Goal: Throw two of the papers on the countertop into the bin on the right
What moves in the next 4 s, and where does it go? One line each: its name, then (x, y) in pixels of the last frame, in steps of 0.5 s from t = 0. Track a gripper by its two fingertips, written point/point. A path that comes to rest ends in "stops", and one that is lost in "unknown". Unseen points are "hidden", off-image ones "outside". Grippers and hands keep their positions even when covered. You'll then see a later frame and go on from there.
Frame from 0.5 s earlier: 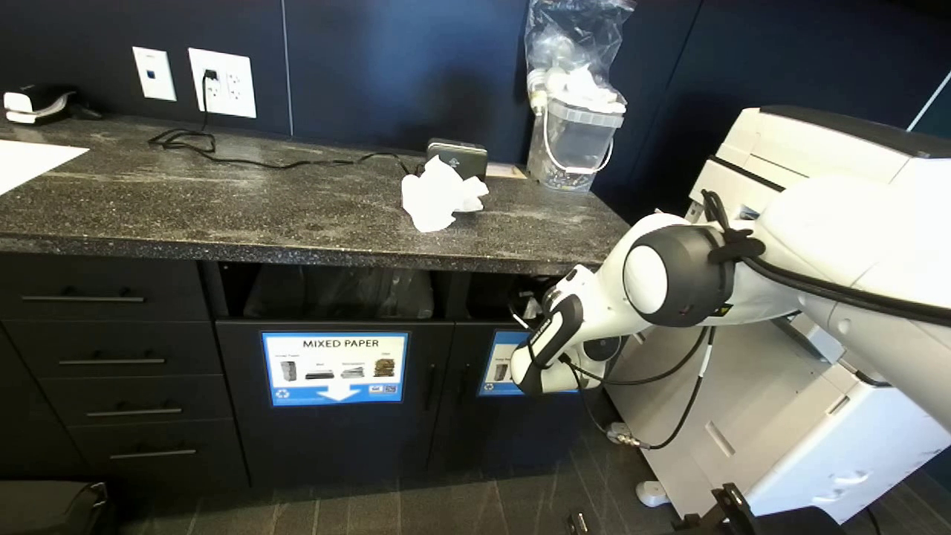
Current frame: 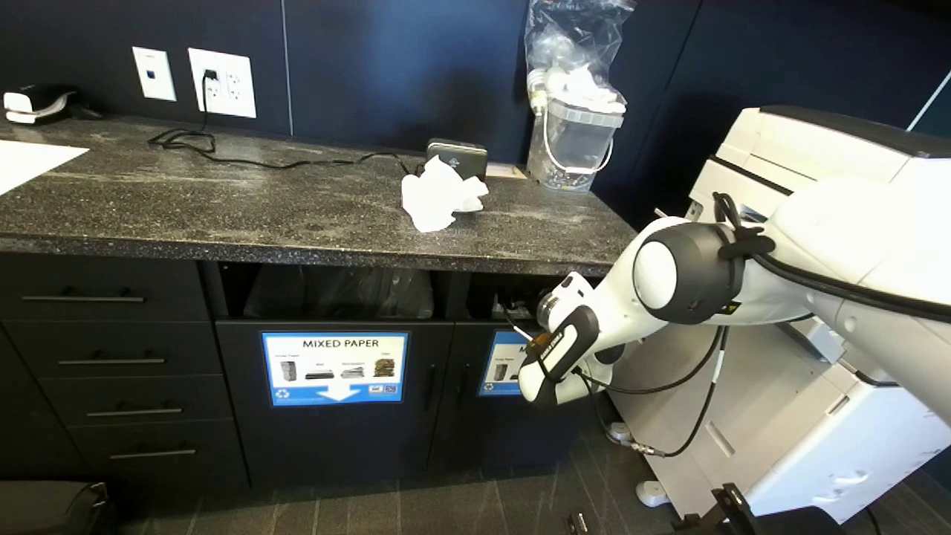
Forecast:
gripper: (530, 285)/(500, 290) (518, 297)/(489, 300) (525, 298)/(494, 297) (527, 307)/(493, 304) (531, 299)/(494, 297) (525, 319)/(485, 316) (528, 334)/(486, 328) (563, 319)/(518, 310) (589, 349)/(538, 341)

